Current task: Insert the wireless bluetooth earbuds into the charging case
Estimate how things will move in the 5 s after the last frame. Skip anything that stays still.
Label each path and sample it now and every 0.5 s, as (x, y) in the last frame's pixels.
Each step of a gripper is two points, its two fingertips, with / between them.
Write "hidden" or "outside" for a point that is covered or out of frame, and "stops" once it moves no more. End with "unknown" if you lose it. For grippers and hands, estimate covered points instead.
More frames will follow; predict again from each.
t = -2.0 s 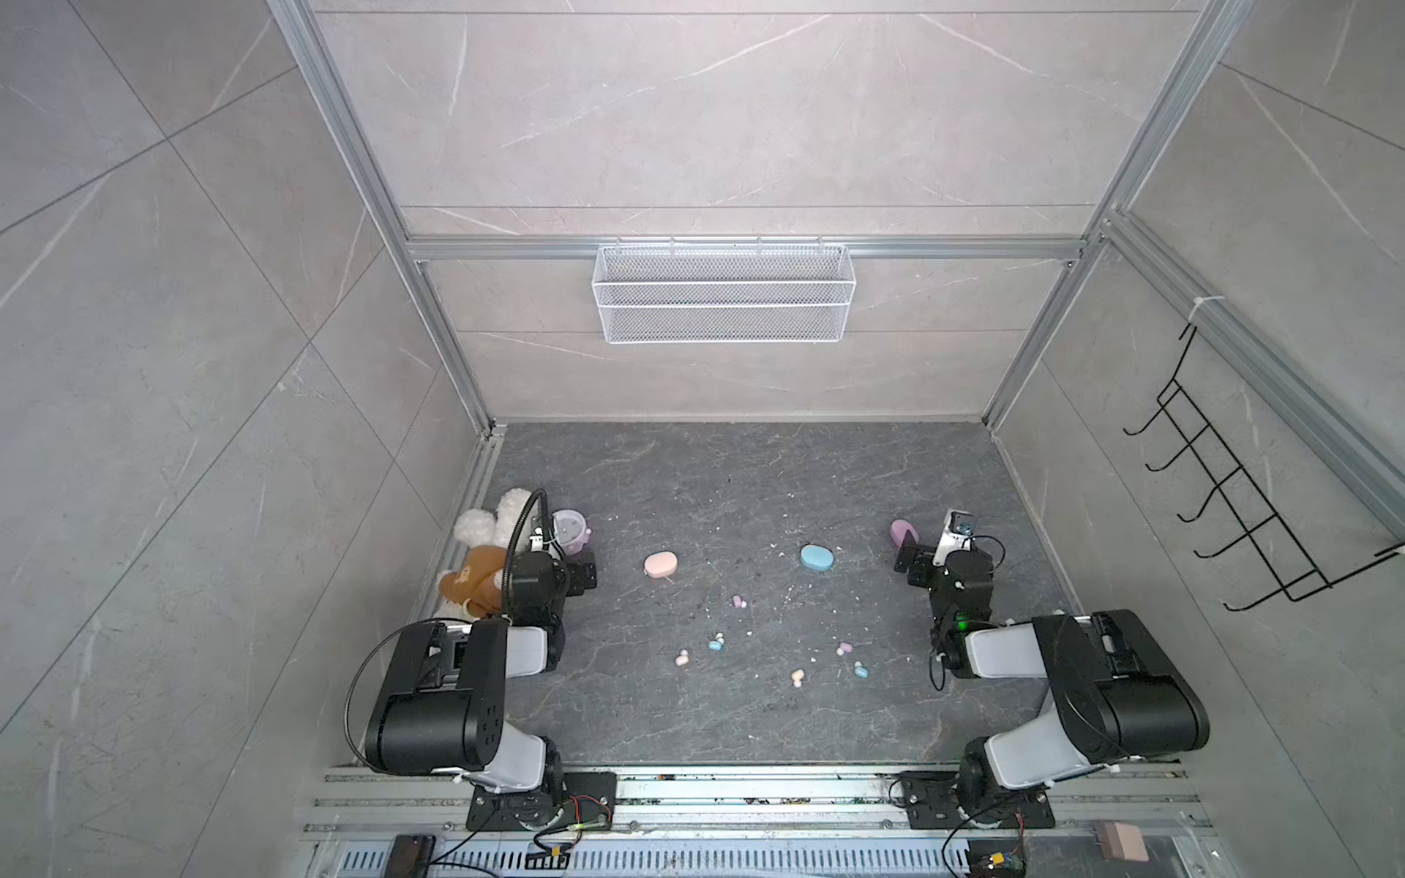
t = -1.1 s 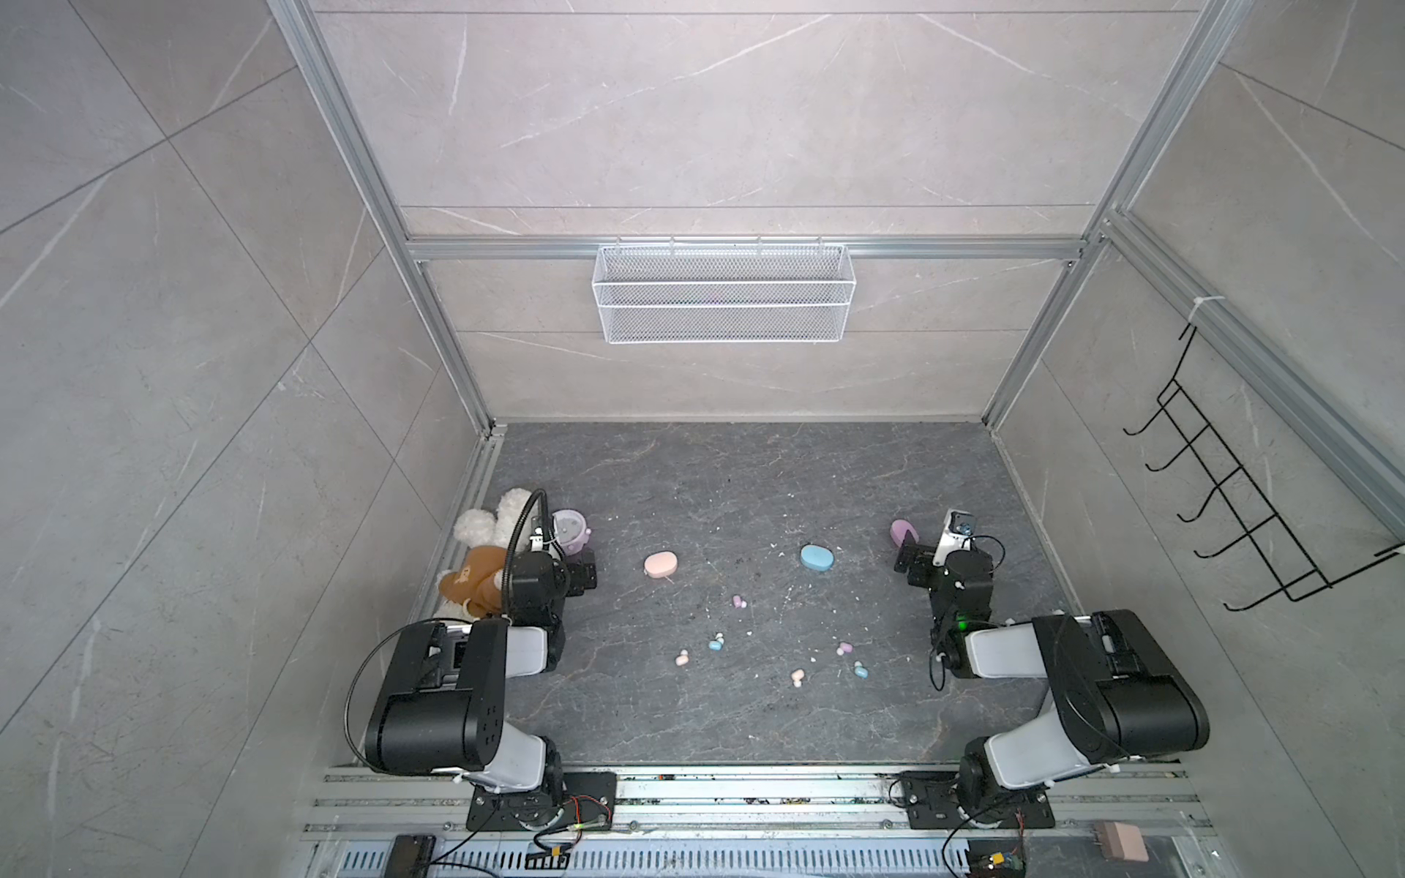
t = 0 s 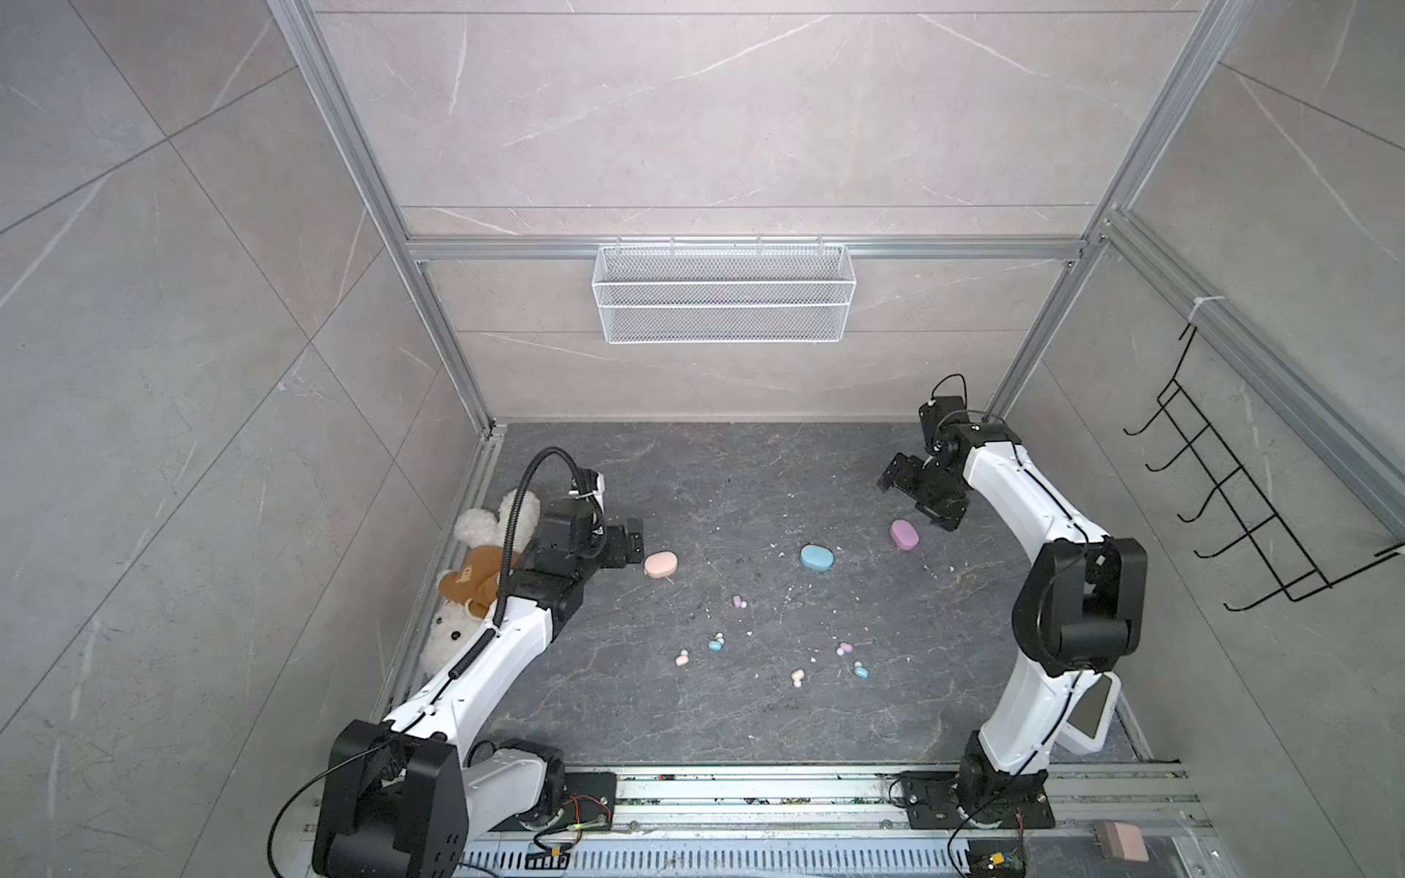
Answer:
purple-pink earbud charging case: (905, 533) (905, 533) (905, 533) (905, 533) (905, 533) (885, 545) (854, 553) (832, 558) (810, 569) (795, 576) (791, 577)
robot's left gripper: (585, 523)/(640, 523) (592, 522)/(647, 523) (593, 522)/(648, 524) (594, 521)/(649, 523) (597, 522)/(652, 523) (655, 521)/(706, 533) (736, 533)/(767, 577) (777, 545)/(791, 605) (792, 538)/(801, 606) (796, 558)/(802, 610) (796, 564)/(800, 606)
robot's right gripper: (886, 490)/(932, 519) (895, 507)/(925, 548) (891, 519)/(915, 556) (893, 523)/(912, 555) (894, 525)/(910, 550) (879, 535)/(901, 560) (837, 551)/(869, 571) (810, 551)/(846, 560) (785, 569)/(821, 572) (775, 576)/(811, 579) (770, 575)/(806, 579)

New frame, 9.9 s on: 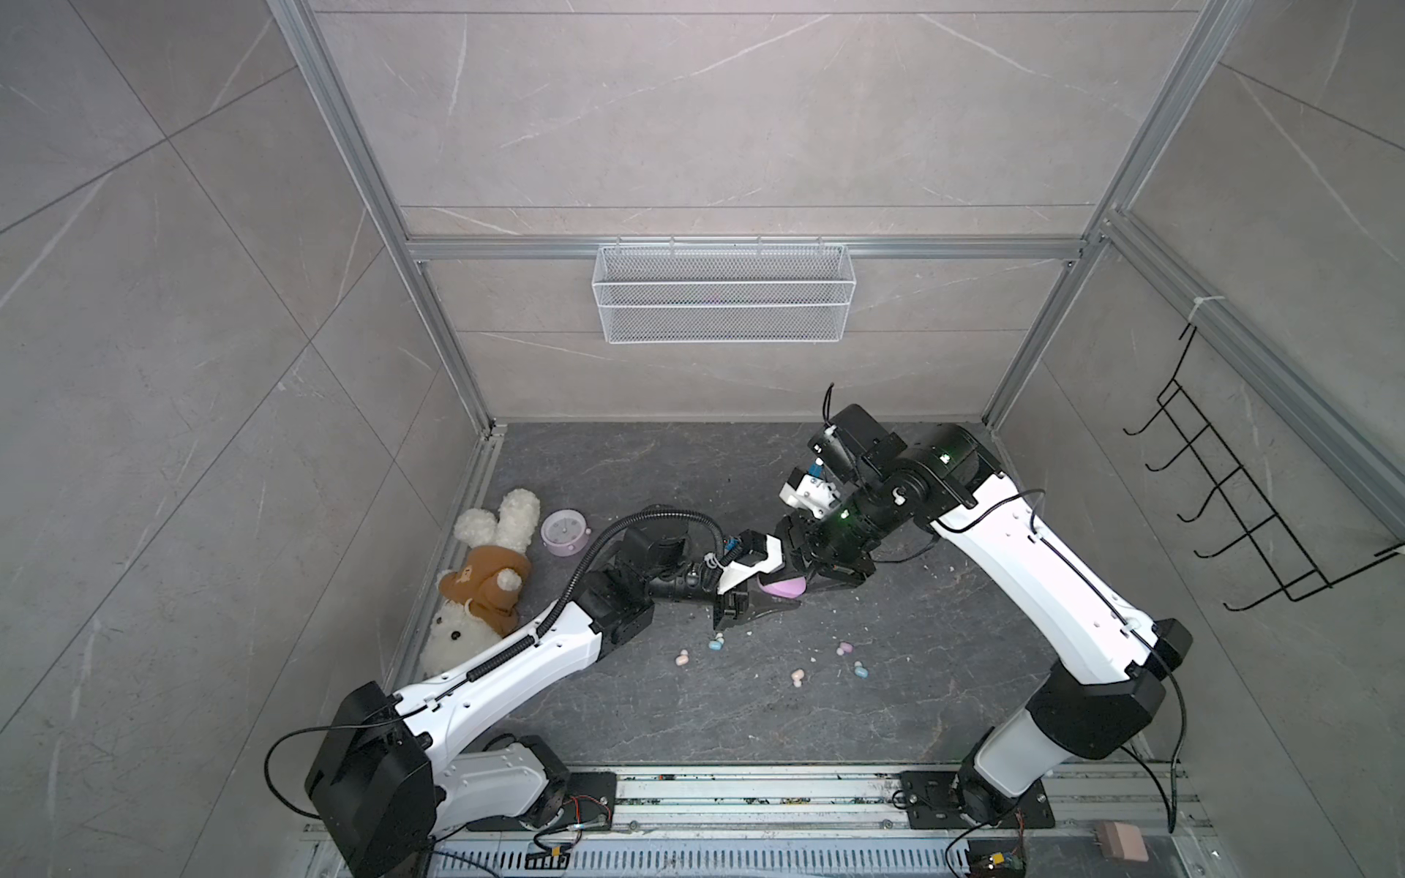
robot's right gripper: (764, 580)/(799, 588) (762, 577)/(806, 587) (791, 556)/(840, 571) (818, 567)/(873, 550) (797, 586)/(843, 545) (793, 588)/(837, 543) (791, 593)/(834, 548) (792, 593)/(836, 549) (794, 587)/(840, 543) (807, 558)/(861, 519) (808, 558)/(865, 520)

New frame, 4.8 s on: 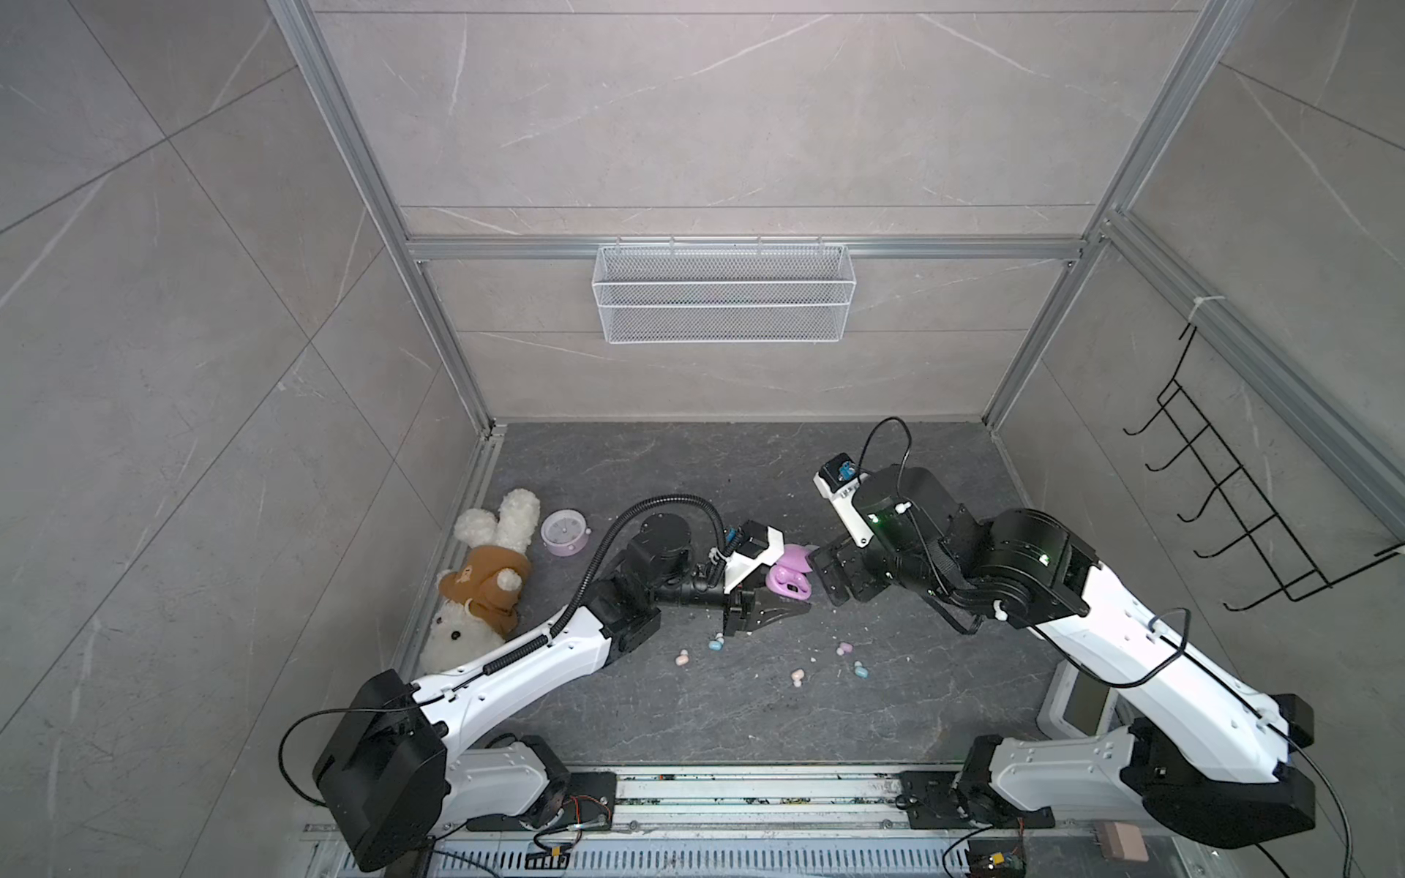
purple-pink earbud charging case: (790, 573) (781, 565) (773, 557) (766, 550) stops
robot's left gripper: (806, 582)/(808, 609) (805, 575)/(809, 603) (780, 556)/(787, 583) stops
robot's right gripper: (810, 559)/(866, 520) (819, 545)/(881, 512) (858, 562)/(922, 572) (832, 618)/(884, 648) (830, 632)/(868, 669) (813, 626)/(849, 661) (817, 621)/(852, 656) (817, 621)/(852, 655) (814, 616)/(850, 648) (823, 624)/(854, 645) (833, 632)/(852, 640)

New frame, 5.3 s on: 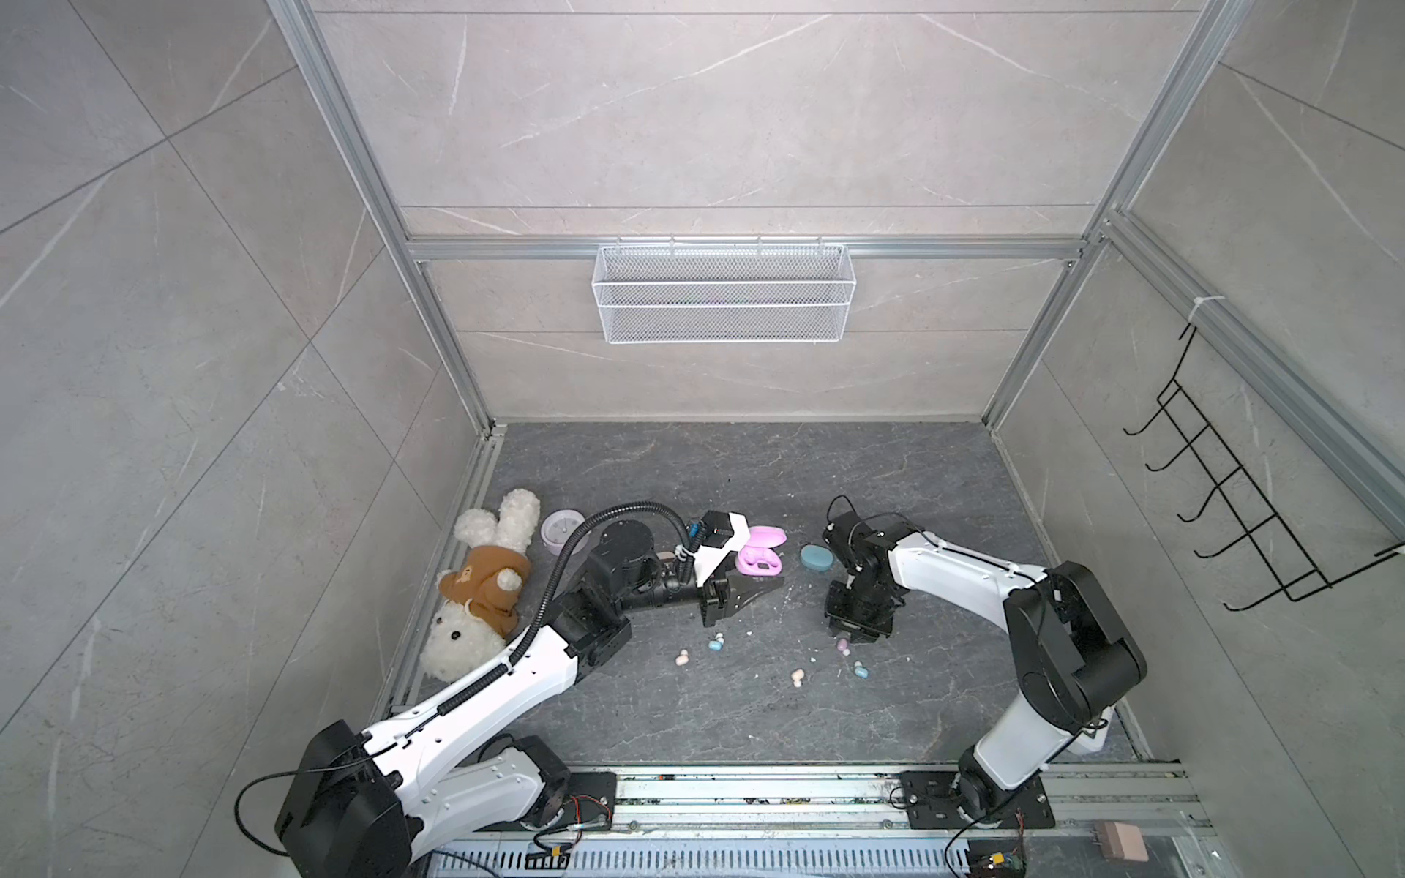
purple-pink earbud charging case: (762, 551) (762, 551) (762, 551) (762, 551) (766, 545) (778, 531) (795, 518) stops
purple-pink earbud: (843, 648) (845, 648) (845, 648) (845, 631) (848, 580) (850, 536) (845, 522) (817, 537) (806, 534) stops
robot's left gripper: (773, 554)/(782, 581) (773, 554)/(782, 581) (773, 554)/(782, 581) (774, 554)/(782, 581) (778, 550)/(787, 576) (794, 533)/(801, 560) (812, 527)/(816, 552) stops
robot's right gripper: (834, 634)/(851, 640) (837, 643)/(852, 648) (840, 645)/(849, 647) (842, 638)/(850, 640) (841, 563)/(848, 567) (852, 517)/(857, 520) (841, 510)/(845, 511) (810, 527)/(814, 527) (804, 525)/(808, 525) stops

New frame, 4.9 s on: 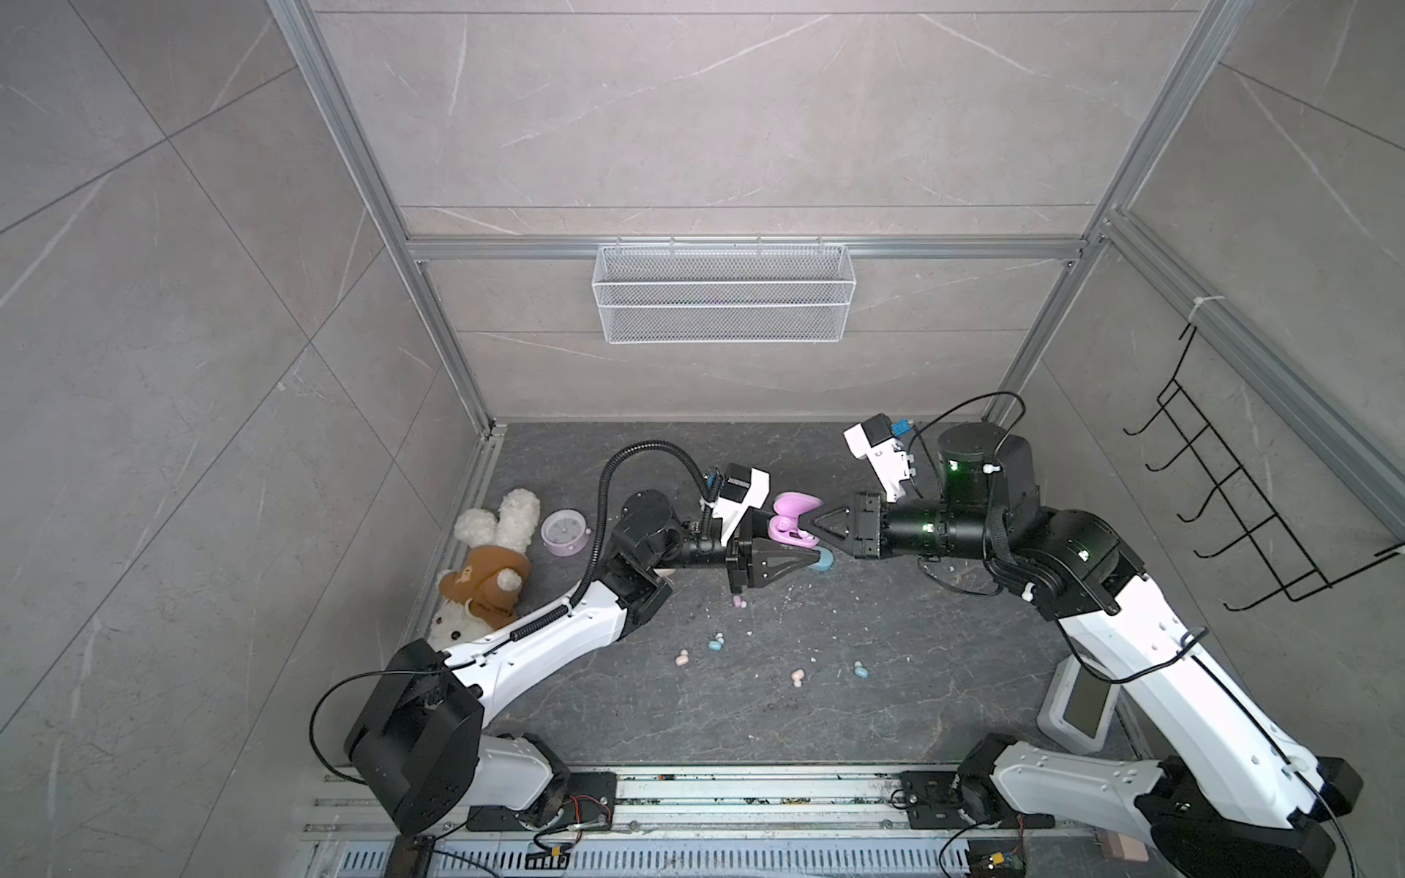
purple-pink earbud charging case: (795, 520) (795, 520) (795, 520) (777, 520) (735, 533) (713, 557) (700, 571) stops
purple-pink earbud: (801, 531) (800, 531) (799, 532) (786, 531) (744, 544) (724, 568) (711, 582) stops
robot's left gripper: (816, 530)/(817, 556) (815, 532)/(816, 558) (814, 531)/(816, 557) (796, 528)/(800, 552) (753, 537)/(760, 562) (728, 559)/(737, 586) (718, 572)/(728, 598) stops
robot's right gripper: (799, 522)/(804, 522) (796, 524)/(807, 524) (797, 524)/(817, 523) (809, 536)/(830, 532) (797, 580)/(827, 584) (760, 596)/(793, 599) (724, 587)/(751, 587) (727, 593)/(746, 591) (731, 599)/(745, 596) stops

